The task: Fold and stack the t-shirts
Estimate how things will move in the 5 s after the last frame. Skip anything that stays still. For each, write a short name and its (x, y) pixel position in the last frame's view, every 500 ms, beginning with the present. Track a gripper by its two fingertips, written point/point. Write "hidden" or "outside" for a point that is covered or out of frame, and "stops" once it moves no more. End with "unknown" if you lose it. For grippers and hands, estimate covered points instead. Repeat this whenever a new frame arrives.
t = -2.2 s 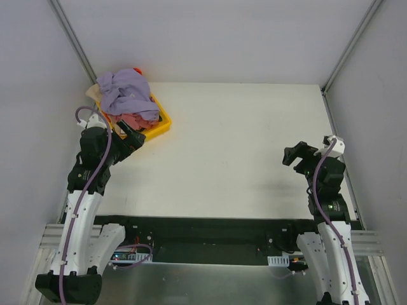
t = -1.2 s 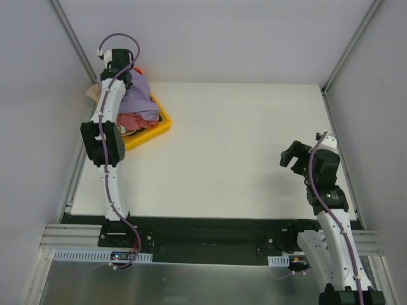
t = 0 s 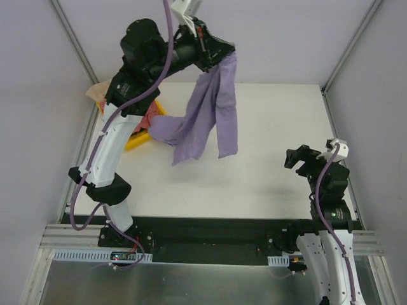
purple t-shirt: (201, 118) (222, 143) (226, 160) (216, 164) (216, 165) (217, 168) (217, 169) (216, 170) (216, 170) (214, 138) (214, 114)
robot's left gripper: (234, 45)/(235, 45) (247, 79)/(248, 79) (168, 148)/(169, 148) (167, 164)/(168, 164) (169, 171)/(169, 171) (168, 170)/(169, 170) (165, 166)/(166, 166) (165, 164)/(166, 164) (165, 166)/(166, 166) (160, 127)/(161, 126) (132, 85)/(133, 85)
robot's right gripper: (289, 150)/(311, 156) (290, 151)/(311, 157) (275, 154)/(295, 160) (226, 128)/(246, 124) (220, 138)/(239, 132) (225, 140)/(229, 139) (245, 135)/(245, 135) (237, 142)/(258, 140) (245, 156)/(251, 156) (258, 116)/(258, 116) (306, 76)/(306, 76)

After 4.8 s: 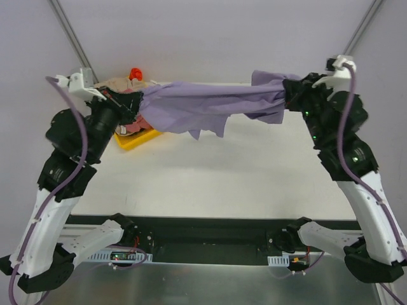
purple t-shirt: (211, 105) (219, 128) (225, 152) (225, 156) (225, 155) (225, 155) (225, 155) (225, 155) (222, 157) (212, 164) (206, 169)
robot's left gripper: (139, 91)/(140, 91) (140, 82)/(141, 83) (177, 120)/(177, 120) (170, 110)/(190, 106) (175, 162)/(191, 158) (186, 175)/(195, 172) (192, 178)/(195, 178) (192, 178)/(193, 178) (187, 167)/(187, 167) (141, 150)/(141, 150) (128, 153)/(129, 153)
robot's right gripper: (288, 79)/(289, 79) (309, 89)/(309, 89) (278, 137)/(278, 137) (264, 119)/(283, 127) (280, 153)/(301, 162) (279, 162)/(300, 170) (279, 163)/(300, 172) (280, 163)/(302, 172) (282, 164)/(303, 173) (280, 165)/(301, 174) (257, 157)/(276, 154)

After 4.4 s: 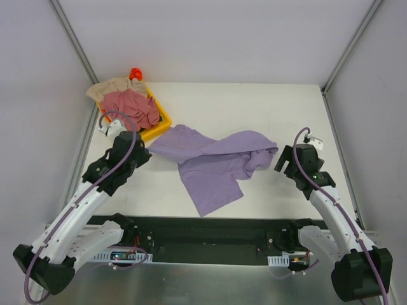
purple t-shirt: (213, 163) (206, 168) (200, 173) (198, 174) (202, 159) (206, 139) (224, 140) (231, 107) (215, 66) (232, 122) (233, 132)
robot's left gripper: (146, 150)/(146, 150) (128, 153)/(128, 152) (128, 153)/(129, 153) (128, 153)/(129, 153) (121, 134)/(121, 134) (92, 81)/(92, 80) (103, 39)/(103, 39) (157, 21)/(157, 21) (147, 47)/(148, 47) (170, 155)/(171, 155) (168, 167)/(169, 166)
robot's right gripper: (281, 165)/(302, 174) (259, 158)/(279, 158) (251, 149)/(261, 133) (250, 147)/(254, 138) (264, 121)/(264, 121) (320, 85)/(320, 85) (344, 80)/(344, 80) (316, 42)/(316, 42) (319, 71)/(319, 71) (281, 147)/(282, 146) (286, 157)/(294, 153)

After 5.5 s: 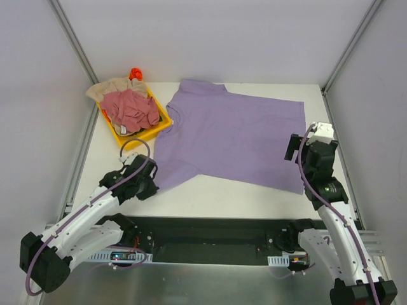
purple t-shirt: (229, 135) (228, 141) (228, 142) (230, 145) (233, 148) (233, 148) (233, 148) (235, 145) stops
robot's left gripper: (155, 192)/(156, 192) (148, 203)/(170, 193) (157, 171)/(179, 164) (164, 194)/(185, 188) (173, 200)/(194, 196) (168, 216)/(187, 219) (174, 215)/(175, 215) (190, 173)/(191, 173) (189, 151)/(205, 150) (195, 160)/(208, 158) (200, 160)/(208, 159)
robot's right gripper: (292, 145)/(318, 149) (291, 151)/(314, 159) (267, 166)/(286, 175) (273, 171)/(290, 183) (284, 175)/(302, 188) (274, 175)/(294, 184) (273, 177)/(293, 186) (272, 176)/(293, 184) (272, 176)/(293, 184) (274, 175)/(295, 182) (275, 175)/(296, 182)

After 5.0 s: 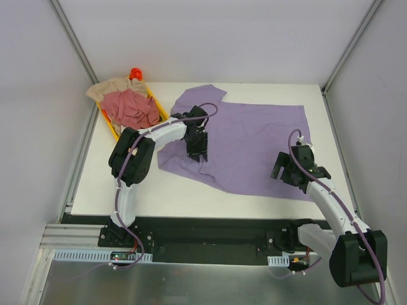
purple t-shirt: (236, 144) (236, 144) (236, 145) (234, 147) (234, 147) (233, 149) (227, 156) (229, 154) (231, 152) (234, 145) (237, 141)
robot's left gripper: (201, 160)/(207, 160) (205, 159)/(206, 159) (196, 182)/(197, 182) (180, 213)/(190, 210) (194, 188)/(215, 186) (189, 198)/(208, 199) (156, 217)/(178, 215) (165, 179)/(189, 175) (178, 147)/(198, 144) (187, 130)/(205, 126) (188, 130)/(206, 126)
robot's right gripper: (275, 175)/(296, 182) (275, 175)/(296, 182) (275, 175)/(296, 182) (275, 177)/(296, 184) (275, 177)/(296, 184) (273, 179)/(294, 186) (272, 182)/(292, 189) (273, 171)/(292, 179) (280, 147)/(298, 156) (285, 136)/(302, 146) (295, 139)/(313, 148)

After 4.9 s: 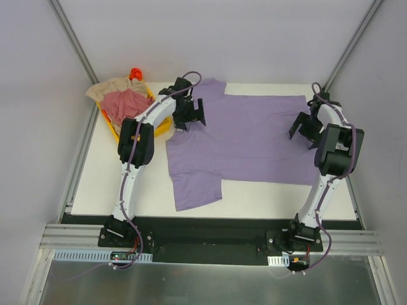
purple t-shirt: (237, 141) (238, 141) (238, 141) (238, 141) (238, 141) (238, 141) (238, 141) (238, 141) (238, 142) (239, 145) (240, 151)
robot's left gripper: (188, 129)/(206, 124) (180, 156)/(203, 156) (167, 205)/(182, 203) (177, 206)/(182, 205) (178, 207)/(182, 206) (181, 206)/(182, 206) (182, 203)/(183, 203) (183, 202)/(184, 202) (184, 203)/(185, 203) (182, 210)/(182, 210) (183, 212)/(184, 212)
robot's right gripper: (293, 139)/(311, 148) (304, 157)/(324, 171) (304, 168)/(322, 183) (303, 167)/(320, 183) (303, 168)/(320, 184) (309, 170)/(324, 188) (314, 179)/(327, 197) (316, 179)/(324, 190) (321, 184)/(321, 185) (323, 190)/(323, 190) (322, 197)/(322, 197)

